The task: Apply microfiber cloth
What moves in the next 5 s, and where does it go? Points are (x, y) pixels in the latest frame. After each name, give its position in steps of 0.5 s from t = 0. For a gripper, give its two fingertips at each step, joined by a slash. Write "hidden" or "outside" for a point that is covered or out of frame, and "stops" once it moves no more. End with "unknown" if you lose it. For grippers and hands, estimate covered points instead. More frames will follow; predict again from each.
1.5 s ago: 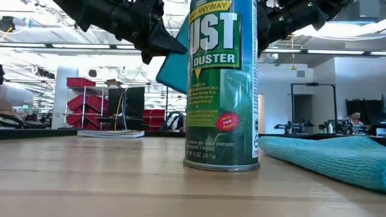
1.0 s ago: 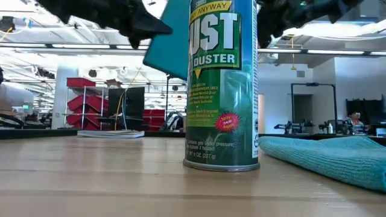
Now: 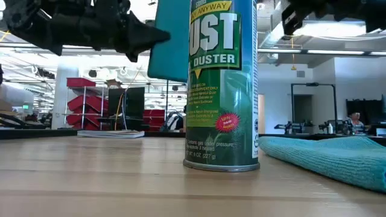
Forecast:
phone in teal case: (176, 36) (177, 37) (178, 39) (186, 38) (196, 48) (197, 42) (197, 42) (197, 42) (196, 43) (195, 47) (191, 46)
left gripper: (170, 36)/(168, 38) (171, 38)/(169, 40) (173, 40)/(170, 42) (183, 41)/(181, 42) (194, 50)/(192, 52) (196, 44)/(193, 46) (196, 44)/(194, 46) (196, 44)/(194, 46) (195, 45)/(193, 47) (193, 49)/(190, 50) (187, 48)/(184, 50)

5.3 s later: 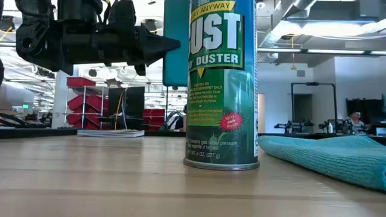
phone in teal case: (187, 43) (187, 43) (187, 46) (187, 49) (187, 52) (187, 56) (191, 58) (193, 61) (193, 63) (193, 63) (193, 66)
left gripper: (180, 44)/(178, 46) (180, 45)/(178, 46) (180, 47)/(178, 49) (180, 50)/(178, 52) (181, 53)/(178, 55) (182, 57)/(179, 58) (188, 59)/(185, 60) (190, 62)/(188, 64) (190, 64)/(188, 65) stops
right gripper: outside outside outside outside outside outside outside outside (323, 40)/(314, 48) (314, 67)/(302, 58) (327, 97)/(310, 77)

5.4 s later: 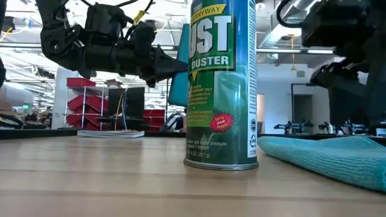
phone in teal case: (193, 66) (192, 68) (192, 69) (192, 71) (193, 67) (193, 63) (196, 55) (204, 32) (210, 18) (210, 18) hidden
turquoise microfiber cloth: (338, 156) (338, 156) (338, 156) (338, 157) (329, 154) (310, 140) (279, 95) (244, 57) (232, 36) (224, 30) (235, 35)
left gripper: (190, 67)/(188, 68) (189, 69)/(187, 70) (189, 70)/(187, 71) (189, 71)/(187, 72) (190, 67)/(187, 68) (190, 64)/(188, 65) (193, 56)/(191, 58) (203, 35)/(200, 37) (207, 22)/(205, 24) stops
right gripper: (369, 124)/(335, 128) (359, 129)/(330, 129) (362, 133)/(334, 134) (366, 156)/(343, 148) (334, 153)/(321, 148) (305, 131)/(299, 127) (275, 74)/(272, 71) (236, 37)/(235, 35) (226, 18)/(224, 16) (221, 18)/(220, 16) (228, 19)/(227, 17)

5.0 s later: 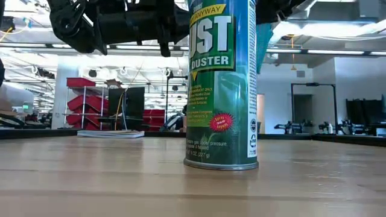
turquoise microfiber cloth: (235, 35) (234, 26) (233, 17) (230, 11) (223, 7) (216, 3) (214, 3) (227, 5) (235, 9) (229, 10) (244, 30)
left gripper: (207, 23)/(205, 25) (207, 24)/(205, 26) (207, 25)/(205, 27) (207, 26)/(205, 28) (207, 27)/(204, 29) (206, 29)/(204, 31) (207, 26)/(204, 28) (206, 27)/(204, 28) (206, 26)/(203, 28) (206, 25)/(204, 27) (200, 25)/(198, 27)

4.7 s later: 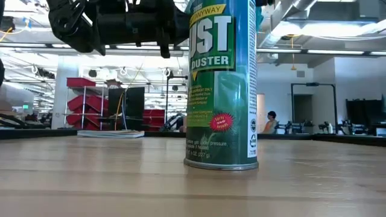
turquoise microfiber cloth: (225, 10) (256, 43) (287, 76) (312, 119) (312, 137) (300, 138) stops
left gripper: (206, 25)/(204, 27) (196, 26)/(193, 27) (185, 26)/(183, 28) (183, 28)/(181, 30) (183, 30)/(181, 32) (183, 32)/(180, 34) (183, 32)/(180, 34) (183, 32)/(180, 34) (183, 32)/(180, 34) (182, 31)/(180, 32) (180, 22)/(177, 25)
right gripper: outside outside (292, 64)/(289, 61) (310, 103)/(307, 100) (307, 138)/(306, 135) (289, 136)/(291, 134) (280, 131)/(290, 132) (276, 128)/(294, 129) (272, 109)/(296, 113) (281, 82)/(308, 85) (284, 52)/(311, 57)

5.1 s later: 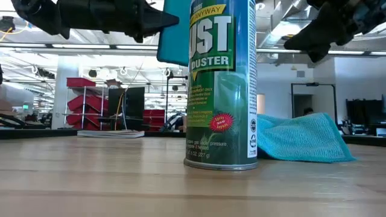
phone in teal case: (185, 24) (182, 40) (172, 27) (167, 17) (173, 10) (183, 5) (189, 1) hidden hidden hidden hidden
left gripper: (179, 20)/(177, 22) (175, 38)/(173, 39) (164, 26)/(162, 25) (159, 19)/(158, 17) (168, 13)/(168, 9) outside outside outside outside outside outside
right gripper: (284, 46)/(311, 52) (284, 44)/(309, 51) (283, 42)/(309, 49) (283, 41)/(309, 49) (280, 32)/(303, 41) (277, 18)/(295, 27) (275, 3)/(289, 13) (262, 0)/(273, 10) (251, 4)/(259, 10) (243, 8)/(251, 17) (238, 6)/(245, 15)

